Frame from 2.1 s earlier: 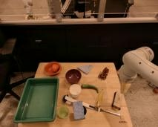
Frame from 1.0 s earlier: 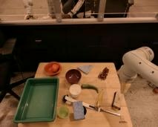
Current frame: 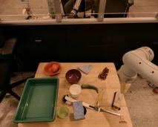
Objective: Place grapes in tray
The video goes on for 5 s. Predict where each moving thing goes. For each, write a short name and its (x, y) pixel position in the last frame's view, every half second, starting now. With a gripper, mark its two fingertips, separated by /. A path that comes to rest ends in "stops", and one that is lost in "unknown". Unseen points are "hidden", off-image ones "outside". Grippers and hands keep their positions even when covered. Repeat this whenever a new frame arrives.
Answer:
robot's right gripper: (122, 92)/(117, 74) (124, 93)/(115, 75) (125, 91)/(109, 77) (125, 90)/(108, 78) (119, 86)/(103, 75) (115, 82)/(100, 73) (116, 81)/(101, 73) (116, 81)/(101, 72) (112, 77)/(98, 70) (111, 76)/(97, 70) (111, 77)/(98, 70)

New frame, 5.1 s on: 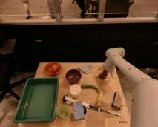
bunch of dark red grapes: (104, 74) (104, 74) (103, 74) (103, 74) (102, 72) (100, 70) (95, 67) (86, 69) (83, 70) (82, 70) (75, 71)
robot's right gripper: (111, 77)/(98, 71) (110, 77)/(97, 71) (106, 76)/(100, 73) (103, 75)/(102, 74) (103, 71)/(102, 71) (101, 69)/(100, 68) (95, 66)/(94, 65) (86, 67)/(86, 67) (83, 68)/(82, 68) (83, 68)/(82, 68) (77, 69)/(76, 69)

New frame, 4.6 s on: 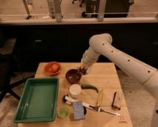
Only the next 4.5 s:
bunch of dark red grapes: (82, 70) (74, 72) (58, 74) (49, 84) (47, 87) (47, 87) (47, 87) (47, 87) (47, 87) (49, 89)
robot's right gripper: (83, 68)/(82, 68) (75, 69)/(74, 69) (57, 72)/(56, 72) (48, 80)/(47, 81) (46, 84)/(45, 85) (46, 84)/(45, 85) (47, 84)/(46, 84) (49, 83)/(45, 86) (53, 80)/(40, 88) (53, 80)/(40, 89)

